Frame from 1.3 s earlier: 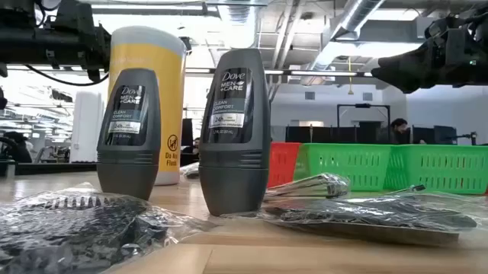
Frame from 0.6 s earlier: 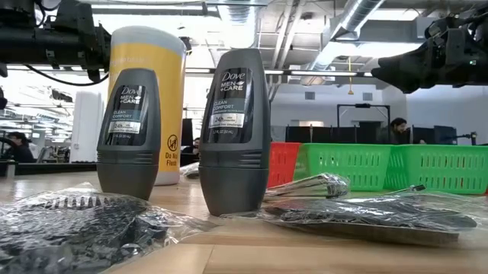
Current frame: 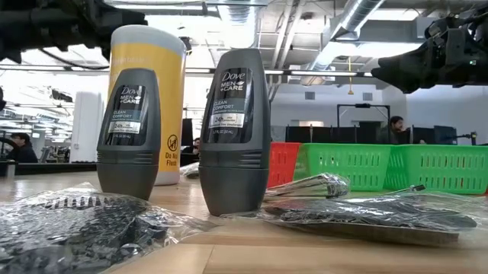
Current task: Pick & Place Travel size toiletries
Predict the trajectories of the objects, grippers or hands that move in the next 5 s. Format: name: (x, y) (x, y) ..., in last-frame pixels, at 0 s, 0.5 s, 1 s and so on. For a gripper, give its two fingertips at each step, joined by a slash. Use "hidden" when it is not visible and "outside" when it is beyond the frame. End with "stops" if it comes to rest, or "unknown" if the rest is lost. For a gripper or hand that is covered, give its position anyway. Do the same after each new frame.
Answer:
robot's left gripper: (151, 19)/(149, 14) outside outside outside (164, 8)/outside (168, 47)/(148, 31) (168, 68)/(141, 48) (164, 113)/(137, 103) (162, 133)/(135, 124) (161, 133)/(135, 123) (163, 150)/(137, 144)

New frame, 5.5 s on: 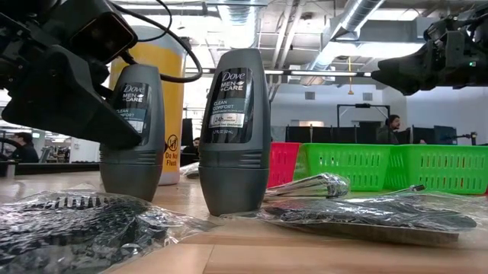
gray Dove roll-on deodorant: (133, 133) (133, 103) (159, 8) (239, 0) (255, 0) (265, 3) (271, 5) stops
robot's left gripper: (160, 151)/(137, 146) (166, 113)/(143, 98) (197, 6)/outside outside (266, 3)/outside (277, 2)/outside (282, 15)/(285, 1) stops
robot's right gripper: (374, 68)/(368, 77) (374, 67)/(368, 77) (375, 61)/(369, 72) (378, 50)/(370, 65) (377, 32)/(364, 51) (326, 15)/(314, 37) (288, 23)/(279, 44) (284, 2)/(273, 26) (248, 11)/(241, 34) (249, 20)/(244, 34) (250, 19)/(245, 32)

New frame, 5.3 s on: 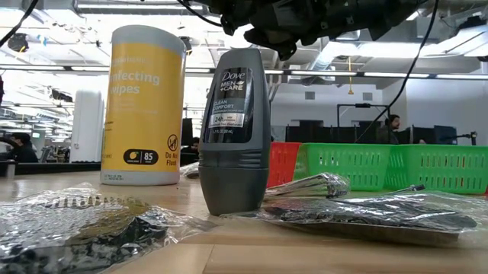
gray Dove roll-on deodorant: (272, 6) (283, 7) (296, 11) (329, 30) (379, 57) (429, 80) (458, 95) (467, 107) hidden hidden hidden
robot's left gripper: (282, 16)/outside (280, 19)/(284, 5) (265, 19)/(268, 6) (262, 23)/(265, 10) (263, 16)/(264, 1) (263, 16)/(265, 1) (263, 17)/(265, 2) (263, 17)/(265, 2) (263, 17)/(265, 1) (264, 14)/outside outside
robot's right gripper: (251, 19)/(245, 32) (254, 20)/(248, 33) (274, 22)/(269, 35) (316, 49)/(313, 61) (380, 86)/(380, 95) (454, 111)/(457, 114) outside outside outside outside (418, 98)/(417, 101)

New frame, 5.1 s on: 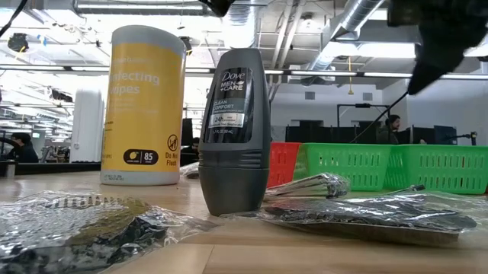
gray Dove roll-on deodorant: (235, 133) (235, 133) (235, 133) (235, 133) (235, 133) (236, 133) (237, 133) (251, 66) (271, 2) (274, 5) (278, 8)
robot's left gripper: outside (279, 12)/outside (280, 30)/outside (279, 70)/(248, 25) (274, 156)/(241, 141) (272, 157)/(252, 149) (272, 157)/(254, 148) (289, 62)/(277, 34) (291, 2)/outside (293, 18)/outside (293, 17)/outside
robot's right gripper: (406, 91)/(406, 94) (382, 71)/(381, 76) (372, 64)/(371, 69) (370, 63)/(369, 68) (369, 63)/(368, 68) (369, 62)/(368, 67) (369, 63)/(368, 67) (368, 64)/(368, 69) (365, 60)/(365, 65) (346, 50)/(346, 55) (320, 27)/(319, 35)

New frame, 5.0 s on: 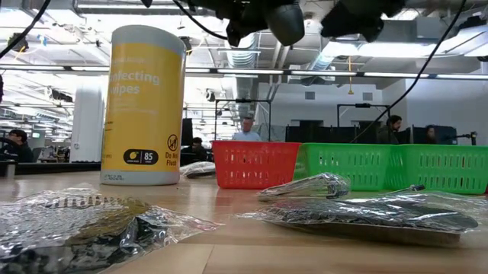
gray Dove roll-on deodorant: (278, 8) (282, 8) (284, 7) (286, 6) (287, 7) (306, 18) (329, 33) (361, 52) (428, 86) (465, 96) (480, 119)
robot's left gripper: (293, 17)/outside (295, 13)/outside (297, 9)/outside (297, 12)/outside (296, 14)/outside (295, 16)/outside (284, 4)/outside (280, 9)/outside stops
robot's right gripper: (320, 27)/(319, 35) (284, 28)/(286, 42) (269, 26)/(273, 39) (268, 25)/(272, 36) (268, 27)/(272, 37) (269, 28)/(273, 38) (290, 31)/(293, 41) (359, 79)/(363, 85) (446, 109)/(452, 109) outside outside

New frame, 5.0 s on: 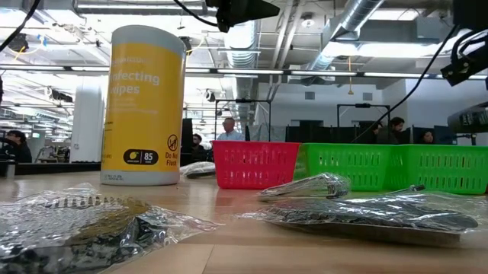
red plastic basket: (256, 164) (256, 164) (256, 164) (256, 164) (256, 164) (256, 164) (247, 164) (238, 164) (229, 164) stops
green plastic basket: (343, 167) (343, 167) (343, 167) (343, 167) (343, 167) (343, 167) (335, 166) (326, 165) (318, 164) stops
green plastic basket: (440, 169) (440, 169) (440, 169) (440, 169) (440, 169) (440, 169) (435, 169) (430, 169) (424, 169) stops
small blue and white toothpaste tube: (390, 198) (390, 198) (390, 198) (390, 198) (390, 198) (390, 198) (389, 198) (387, 198) (386, 199) (393, 181) (401, 162)
robot's left gripper: (279, 10)/outside (280, 10)/outside (280, 10)/outside (280, 9)/outside outside outside outside outside outside stops
robot's right gripper: outside outside outside outside outside (480, 80)/(465, 99) (438, 116)/(414, 128) (432, 182)/(408, 184) (414, 209)/(391, 208) (419, 213)/(413, 212) (423, 173)/(418, 174)

